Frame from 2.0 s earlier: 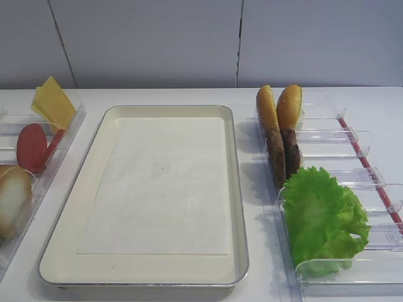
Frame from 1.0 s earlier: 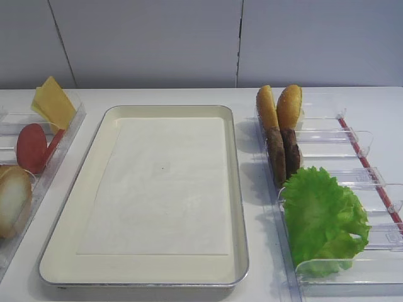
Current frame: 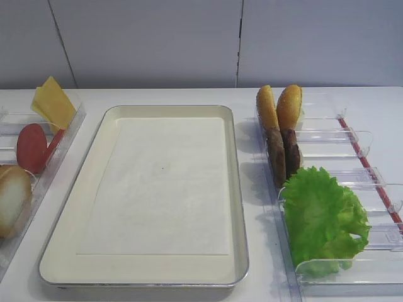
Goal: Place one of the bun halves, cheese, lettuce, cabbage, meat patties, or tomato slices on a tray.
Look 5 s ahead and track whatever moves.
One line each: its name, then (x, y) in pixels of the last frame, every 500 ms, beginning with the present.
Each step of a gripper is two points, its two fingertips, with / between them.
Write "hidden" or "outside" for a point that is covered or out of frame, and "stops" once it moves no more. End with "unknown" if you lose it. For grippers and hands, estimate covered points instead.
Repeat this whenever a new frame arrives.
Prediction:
robot's left gripper: outside outside outside outside outside outside/(14, 148) outside/(25, 157) outside/(24, 163) outside/(28, 175) (0, 180)/(21, 180) (3, 185)/(19, 185)

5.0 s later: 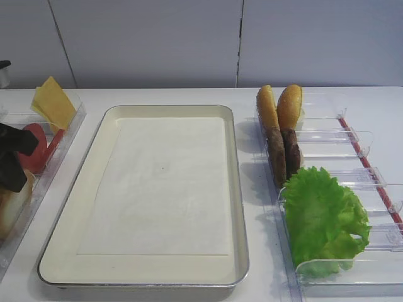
bun half with pale cut face: (12, 203) (12, 203) (12, 204) (9, 187) (33, 158) (90, 146) (137, 158) (165, 181) (169, 194) (164, 198) (161, 201)
robot's left gripper: (3, 185)/(19, 185) (6, 187)/(17, 187) (3, 188)/(13, 188) outside (7, 141)/(16, 140) (84, 137)/(92, 134) (143, 146)/(150, 143) (155, 181)/(161, 177) (155, 182)/(160, 179) (147, 188)/(152, 185) (144, 192)/(150, 189)

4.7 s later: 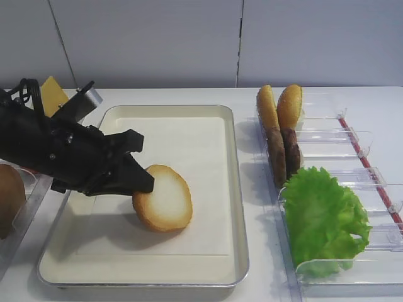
bun half with pale cut face: (162, 198) (160, 203) (157, 209) (155, 211) stops
robot's left gripper: (145, 189)/(151, 186) (136, 198)/(152, 192) (124, 205)/(150, 199) (125, 175)/(151, 172) (55, 144)/(86, 152) (10, 103)/(46, 115) outside outside outside outside outside

